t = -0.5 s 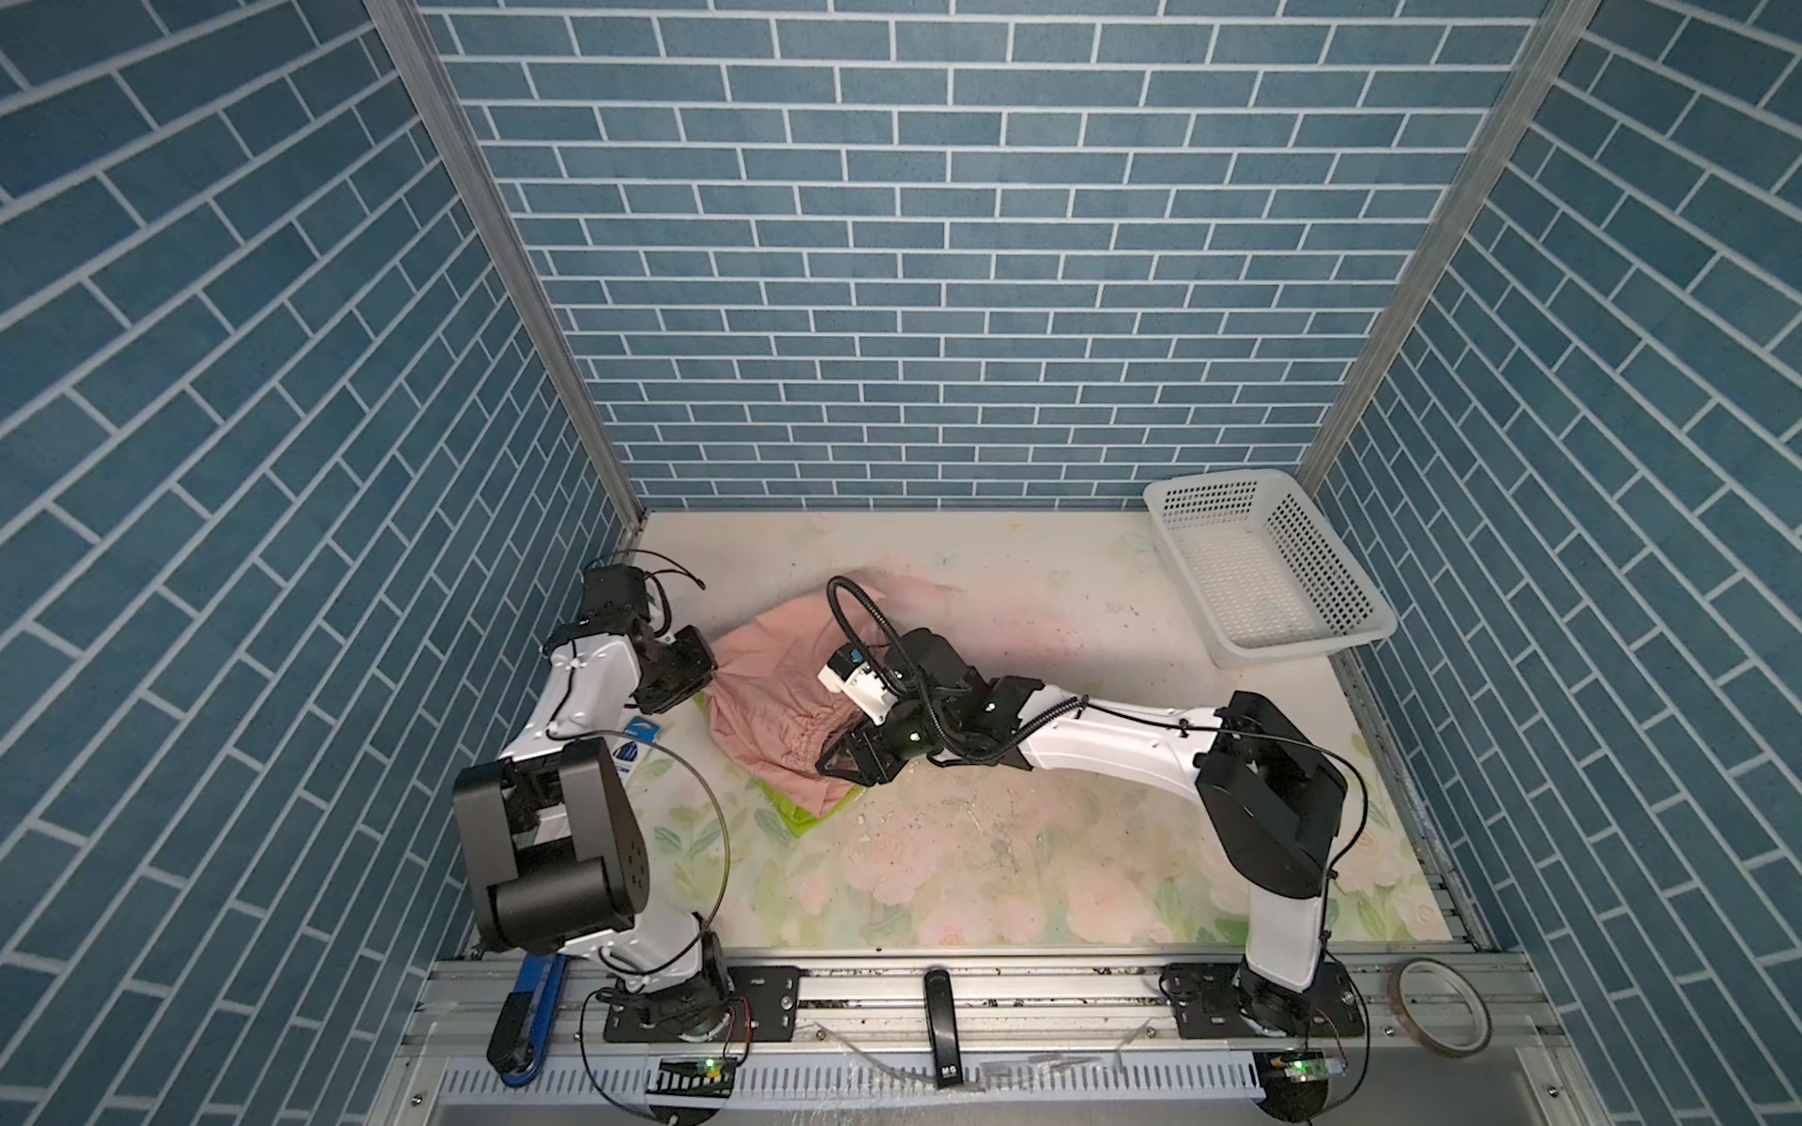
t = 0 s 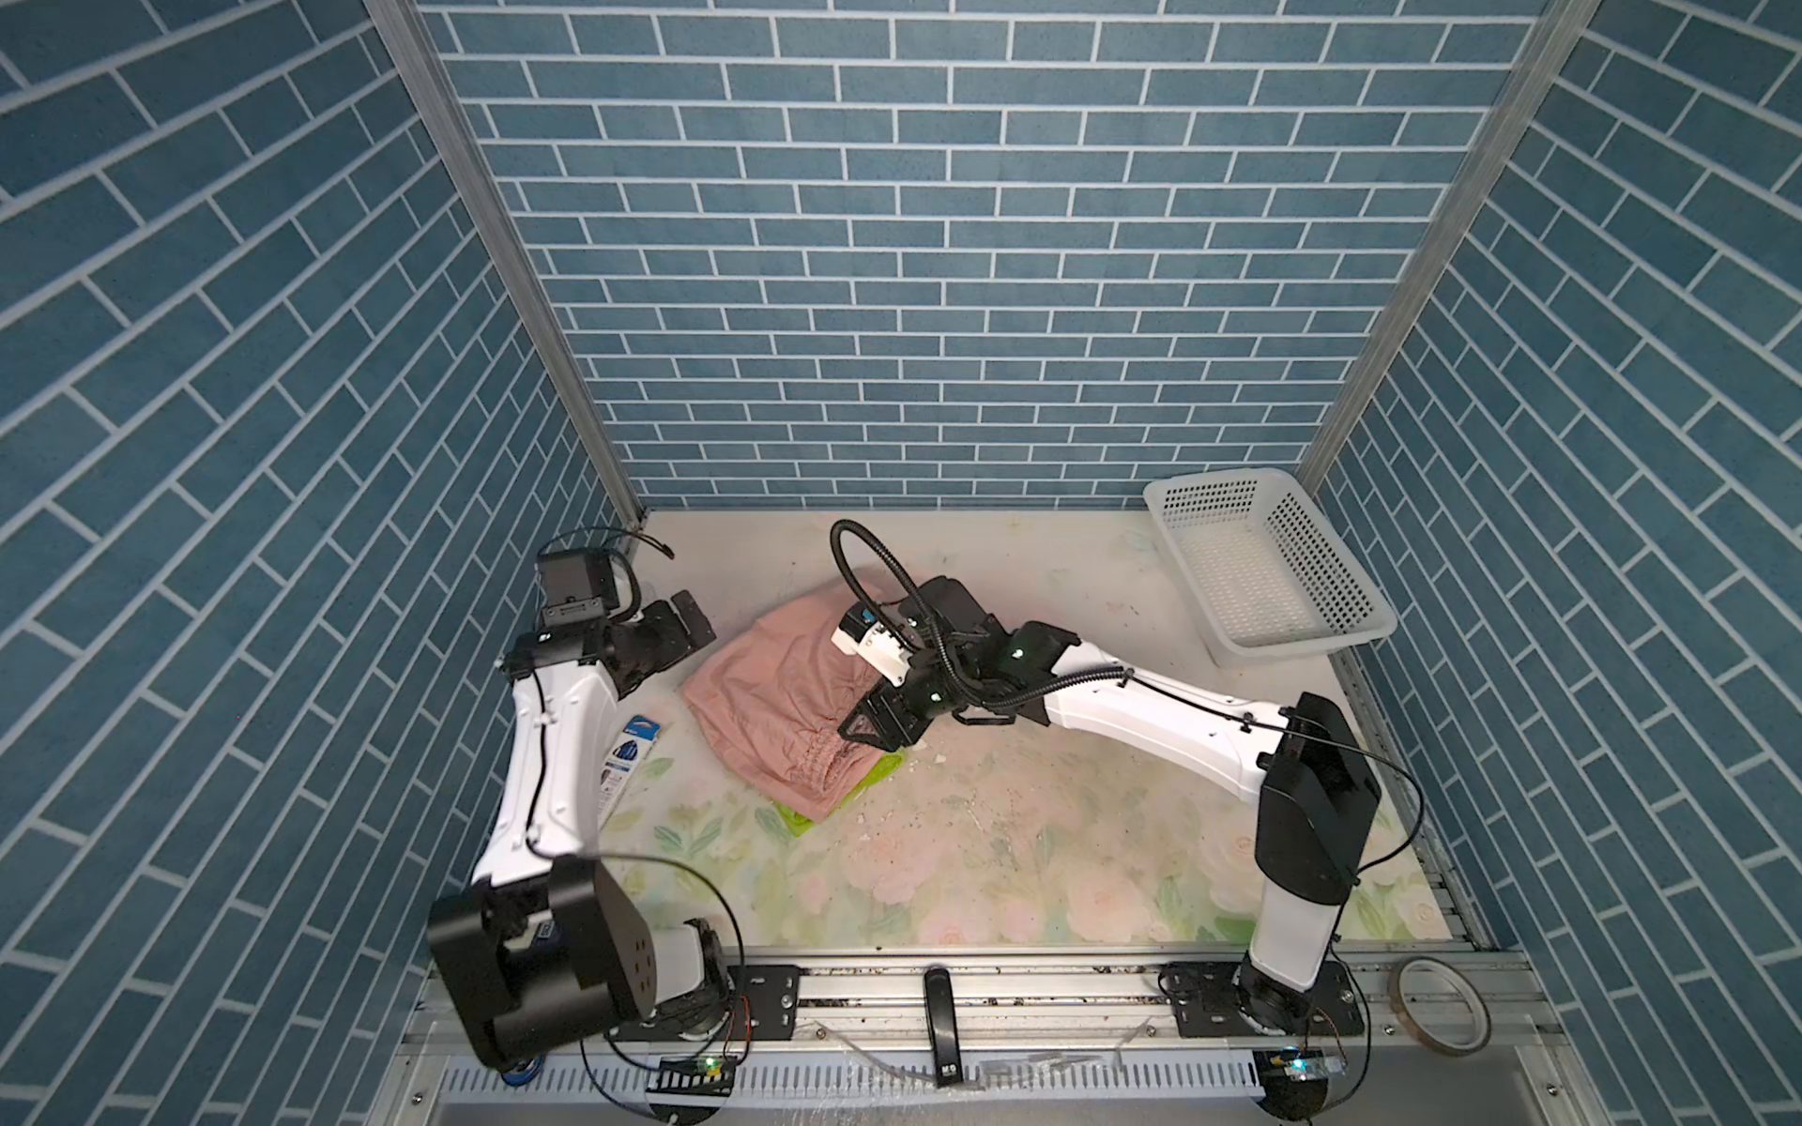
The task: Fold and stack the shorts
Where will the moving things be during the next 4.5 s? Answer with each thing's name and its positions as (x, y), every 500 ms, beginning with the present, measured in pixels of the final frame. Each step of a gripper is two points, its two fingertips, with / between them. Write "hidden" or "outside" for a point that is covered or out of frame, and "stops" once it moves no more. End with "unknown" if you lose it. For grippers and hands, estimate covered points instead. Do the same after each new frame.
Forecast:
pink shorts: (794, 698) (781, 663) (768, 628) (756, 599) (747, 595) (742, 582) stops
lime green shorts: (811, 749) (796, 710) (781, 670) (768, 639) (767, 639) (766, 629) (759, 615) stops
robot's left gripper: (643, 665)/(706, 624) (637, 694)/(708, 653) (648, 719)/(719, 679) (736, 704)/(801, 680) (821, 675)/(884, 675) (830, 651)/(889, 660) (779, 603)/(841, 612) (729, 591)/(802, 596) (670, 675)/(744, 668) (699, 674)/(768, 672)
robot's right gripper: (840, 737)/(863, 712) (831, 776)/(850, 755) (766, 687)/(792, 664) (867, 624)/(904, 597) (1046, 675)/(1093, 656) (1096, 696)/(1147, 684) (1128, 686)/(1189, 681) (1162, 663)/(1228, 669) (1199, 675)/(1266, 683) (1201, 672)/(1271, 683)

